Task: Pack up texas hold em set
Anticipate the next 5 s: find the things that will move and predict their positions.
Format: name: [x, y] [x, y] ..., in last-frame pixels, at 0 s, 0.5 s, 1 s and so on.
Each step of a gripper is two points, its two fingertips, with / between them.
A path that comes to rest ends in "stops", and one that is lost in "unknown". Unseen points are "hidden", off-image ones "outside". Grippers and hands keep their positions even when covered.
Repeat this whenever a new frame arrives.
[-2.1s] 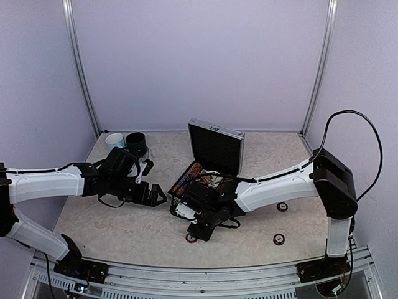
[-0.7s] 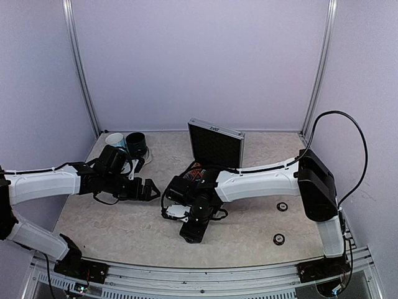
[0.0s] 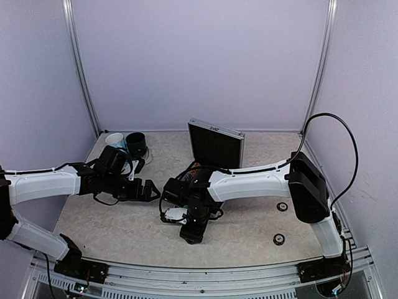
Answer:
red poker chip: [191, 240] [191, 240] [191, 240] hidden hidden [189, 244] [189, 244] hidden hidden [194, 248] [194, 248]
robot's left gripper: [140, 196]/[160, 195] [140, 196]/[160, 195] [141, 196]/[160, 195] [141, 196]/[160, 195] [141, 196]/[160, 195] [140, 195]/[159, 195] [154, 206]/[173, 211] [187, 236]/[206, 254] [184, 237]/[200, 253] stops
robot's right gripper: [190, 244]/[195, 230] [190, 244]/[195, 230] [191, 244]/[194, 232] [191, 243]/[194, 233] [190, 240]/[193, 231] [190, 242]/[194, 228] [202, 237]/[210, 221] [221, 210]/[234, 199] [220, 213]/[232, 203] stops

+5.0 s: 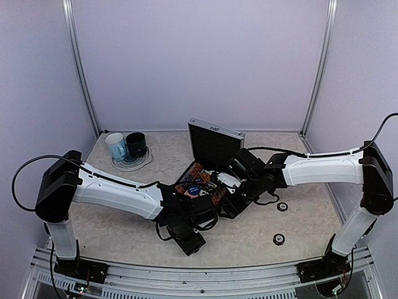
robot's left gripper: [186, 239]/[197, 252] [187, 242]/[194, 250] [187, 241]/[194, 249] [187, 232]/[200, 246] [191, 233]/[203, 250] [189, 237]/[198, 253] [188, 239]/[196, 254] [188, 240]/[196, 253] [191, 242]/[196, 252] [191, 241]/[197, 251] [193, 237]/[198, 246]
robot's right gripper: [219, 215]/[230, 205] [219, 215]/[230, 205] [219, 215]/[231, 206] [221, 215]/[233, 206] [224, 216]/[235, 208] [225, 218]/[237, 210] stops

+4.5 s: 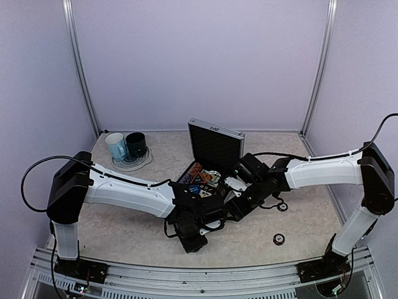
robot's left gripper: [191, 242]/[197, 251] [193, 237]/[198, 246] [194, 224]/[200, 233] [195, 220]/[202, 229] [197, 219]/[204, 227] [197, 219]/[204, 227] [196, 220]/[203, 228] [197, 218]/[205, 226] [185, 214]/[202, 233] [168, 188]/[186, 198] [169, 189]/[187, 198]
robot's right gripper: [225, 217]/[237, 209] [226, 219]/[237, 211] [220, 221]/[230, 216] [212, 217]/[221, 216] [207, 216]/[213, 217] [204, 219]/[208, 219] [200, 223]/[203, 224] [200, 222]/[200, 222] [204, 219]/[204, 219] [207, 192]/[207, 192] [208, 200]/[208, 200]

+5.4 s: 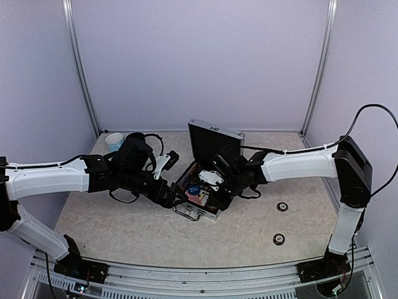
robot's right gripper: [209, 204]/[209, 204] [208, 207]/[209, 206] [209, 207]/[210, 205] [211, 203]/[212, 201] [217, 198]/[218, 195] [258, 189]/[273, 182] [271, 198]/[290, 196] [274, 207]/[290, 206] [276, 208]/[287, 207] stops

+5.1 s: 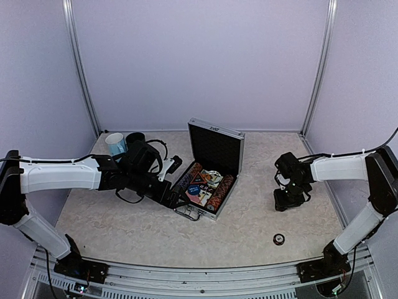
robot's right gripper: [276, 208]/[286, 207] [276, 208]/[285, 206] [275, 210]/[283, 209] [271, 218]/[280, 216] [276, 233]/[285, 231] [275, 239]/[285, 237] [273, 240]/[286, 237] [267, 235]/[285, 231] [262, 225]/[278, 221] [263, 227]/[277, 223] [266, 227]/[277, 224]

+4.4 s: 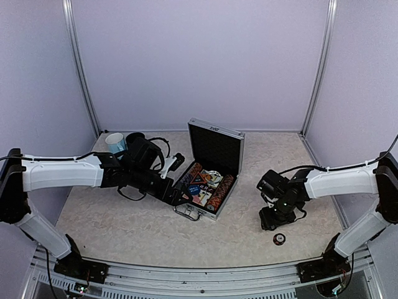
robot's right gripper: [263, 227]/[277, 223] [266, 227]/[277, 224] [268, 226]/[277, 224] [263, 227]/[277, 223] [261, 229]/[273, 225] [262, 229]/[271, 226] [263, 229]/[274, 225] [259, 231]/[272, 225] stops

